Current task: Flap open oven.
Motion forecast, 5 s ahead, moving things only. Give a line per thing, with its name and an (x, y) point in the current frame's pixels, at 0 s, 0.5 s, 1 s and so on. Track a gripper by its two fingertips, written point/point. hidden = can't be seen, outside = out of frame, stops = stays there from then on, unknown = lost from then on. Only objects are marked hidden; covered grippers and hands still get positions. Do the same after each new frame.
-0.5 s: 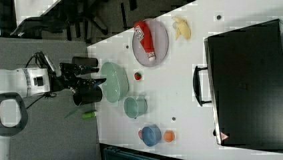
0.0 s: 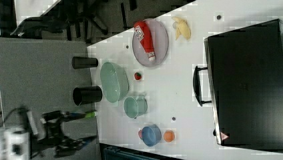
oven door with black handle: (209, 85) (209, 85) (209, 85) (209, 85) (209, 85) (209, 85) (209, 85) (206, 85) (202, 85) stops
black robot gripper: (86, 115)/(96, 137) (99, 115)/(107, 129) (113, 114)/(117, 120) (142, 104)/(145, 107) (175, 93)/(179, 94) (195, 87)/(200, 87) (203, 87)/(207, 87) (201, 86)/(205, 85) (194, 83)/(197, 83) (191, 85)/(194, 85) (189, 87)/(192, 87)

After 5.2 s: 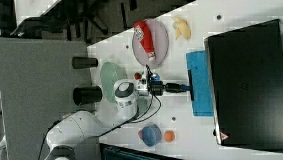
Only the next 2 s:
black robot gripper: (189, 88)/(191, 88) (180, 83)/(182, 83) (168, 80)/(171, 80) (148, 80)/(150, 82) (127, 81)/(130, 84)

